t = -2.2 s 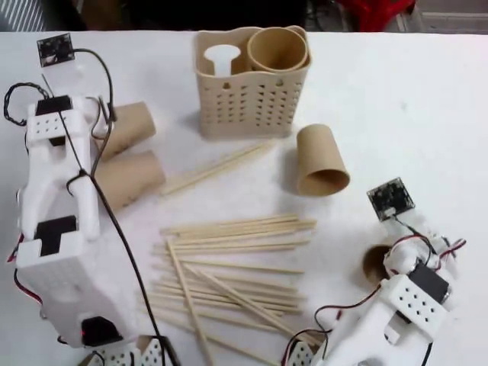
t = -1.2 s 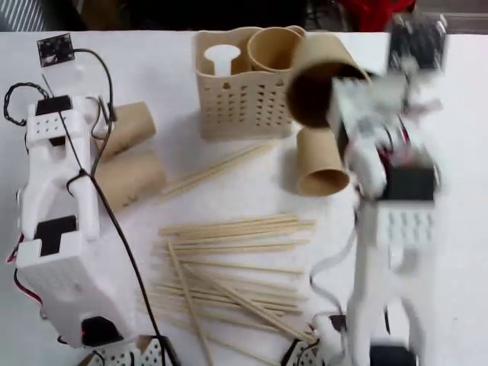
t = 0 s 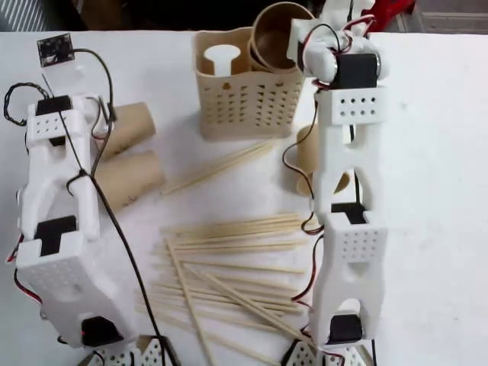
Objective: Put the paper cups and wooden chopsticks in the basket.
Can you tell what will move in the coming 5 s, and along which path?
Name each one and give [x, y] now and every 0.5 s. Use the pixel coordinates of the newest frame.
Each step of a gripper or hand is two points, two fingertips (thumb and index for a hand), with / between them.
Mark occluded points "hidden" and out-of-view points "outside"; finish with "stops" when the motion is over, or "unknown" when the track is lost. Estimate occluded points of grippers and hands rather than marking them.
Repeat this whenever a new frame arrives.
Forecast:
brown paper cup: [284, 38] [284, 33] [284, 36] [284, 33] [275, 41] [272, 45] [273, 47] [262, 69] [256, 71] [258, 55] [258, 51]
brown paper cup: [276, 54] [274, 50] [273, 51] [273, 51] [273, 51] [273, 51] [273, 51] [261, 74] [255, 75] [257, 60] [258, 57]
beige plastic basket: [250, 83] [248, 80] [247, 80] [247, 80] [247, 80] [247, 80] [248, 82] [236, 89] [230, 90] [231, 84] [231, 82]
right gripper: [310, 40]/[319, 38] [309, 33]/[319, 34] [307, 36]/[317, 36] [308, 31]/[321, 32] [306, 31]/[332, 33] [301, 47]/[334, 47] [303, 52]/[328, 50] [295, 68]/[320, 64] [289, 69]/[314, 65] [291, 64]/[317, 60] [303, 94]/[332, 85]
hand on the right: outside [314, 361]/[311, 342] [331, 364]/[334, 360] outside [311, 364]/[315, 357] [299, 358]/[313, 311] [332, 364]/[343, 364] outside outside outside outside

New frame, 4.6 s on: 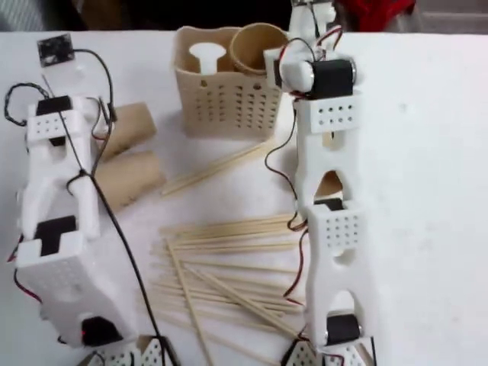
brown paper cup: [321, 160] [321, 160] [321, 160] [321, 160] [321, 160] [323, 165] [342, 107] [270, 54] [266, 31] [265, 36] [269, 34]
right gripper: [292, 63]/[319, 59] [306, 102]/[336, 91] [320, 142]/[353, 123] [334, 181]/[370, 155] [335, 174]/[358, 151] [340, 171]/[350, 165] [369, 108]/[380, 107] [304, 52]/[315, 46] [301, 33]/[312, 29] [296, 38]/[307, 35] [299, 41]/[320, 38]

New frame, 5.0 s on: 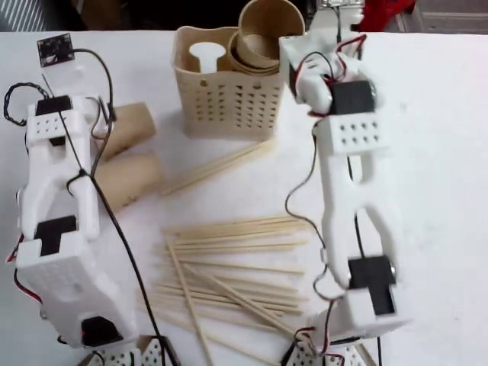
brown paper cup: [269, 34] [258, 47] stops
left gripper: [67, 130]/[114, 120] [67, 130]/[114, 120] [67, 130]/[114, 120] [67, 130]/[114, 120] [72, 128]/[119, 123] [44, 124]/[102, 116] [56, 136]/[117, 129] [23, 116]/[86, 103] [9, 117]/[73, 101] [9, 130]/[72, 116] [8, 144]/[72, 130]
right gripper: [299, 41]/[320, 38] [307, 46]/[334, 43] [303, 63]/[328, 60] [317, 78]/[341, 76] [349, 116]/[372, 116] [347, 213]/[366, 212] [347, 263]/[363, 258] [348, 266]/[364, 260] stops

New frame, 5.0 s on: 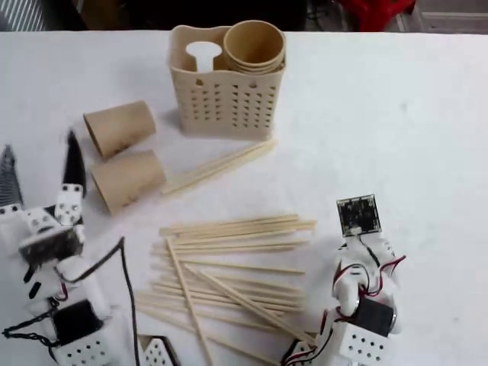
left gripper: [8, 144]/[72, 130] [5, 160]/[40, 137] [1, 176]/[9, 143] [0, 179]/[2, 145] [0, 179]/[1, 145] [0, 179]/[1, 146] [0, 179]/[1, 146] [0, 172]/[7, 142] [4, 182]/[44, 160] [20, 196]/[87, 180] [33, 149]/[93, 137]
hand on the left: outside outside [15, 172]/[0, 143] [32, 143]/[8, 120] [49, 114]/[17, 96] outside outside outside outside outside outside

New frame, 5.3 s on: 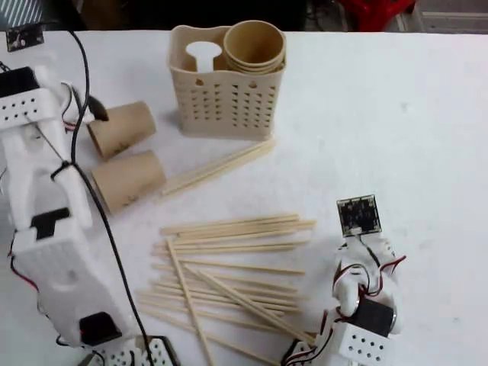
brown paper cup: [120, 128] [119, 127] [131, 119] [114, 110] [112, 84] [173, 7] [230, 11] [234, 19] [247, 33] [255, 40] [252, 41]
left gripper: [50, 131]/[107, 120] [65, 128]/[119, 118] [93, 116]/[146, 109] [91, 106]/[132, 99] [99, 80]/[131, 75] [152, 8]/[182, 11] [214, 11]/[240, 19] [215, 18]/[244, 26] [213, 16]/[255, 26] [192, 34]/[235, 41] [163, 69]/[192, 71]

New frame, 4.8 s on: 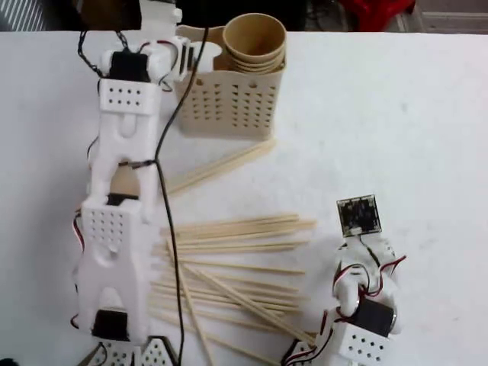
brown paper cup: [254, 53] [253, 59] [264, 75] [266, 72] [263, 62] stops
brown paper cup: [254, 47] [253, 53] [264, 70] [267, 67] [264, 56] stops
brown paper cup: [255, 40] [253, 46] [265, 64] [268, 60] [264, 48] stops
brown paper cup: [129, 180] [129, 180] [129, 180] [129, 180] [129, 180] [129, 180] [130, 179] [131, 177] [132, 175] [146, 159] [149, 153]
brown paper cup: [254, 59] [253, 64] [263, 80] [265, 77] [263, 67] stops
beige plastic basket: [226, 82] [226, 85] [236, 93] stops
left gripper: [162, 61]/[194, 65] [166, 78]/[191, 78] [173, 84]/[198, 86] [172, 81]/[200, 84] [130, 77]/[166, 77] [47, 102]/[86, 97] [26, 132]/[69, 126] [58, 155]/[104, 152] [89, 178]/[140, 178] [122, 156]/[164, 160] [152, 156]/[185, 168]

